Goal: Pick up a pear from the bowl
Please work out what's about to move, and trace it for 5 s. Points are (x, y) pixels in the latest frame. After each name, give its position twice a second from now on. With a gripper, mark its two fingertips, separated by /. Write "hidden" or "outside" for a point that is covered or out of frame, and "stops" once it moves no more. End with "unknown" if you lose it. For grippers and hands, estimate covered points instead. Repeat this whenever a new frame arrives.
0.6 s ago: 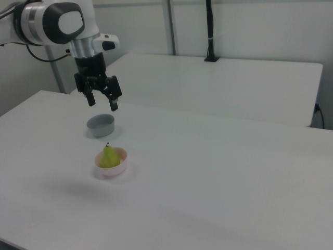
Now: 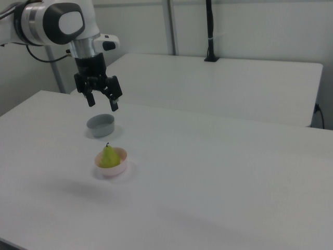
green pear: (109, 158) (109, 158) (109, 158) (109, 158) (109, 158) (108, 155) (108, 148) (116, 139) (130, 129) (141, 137) (151, 158)
gripper: (115, 110)/(94, 106) (117, 118)/(93, 117) (116, 144)/(93, 143) (117, 156)/(95, 156) (119, 159)/(99, 159) (117, 160)/(101, 160) (117, 155)/(101, 156) (113, 134)/(96, 134) (134, 124)/(118, 122) (156, 146)/(141, 143) (160, 163)/(145, 160)

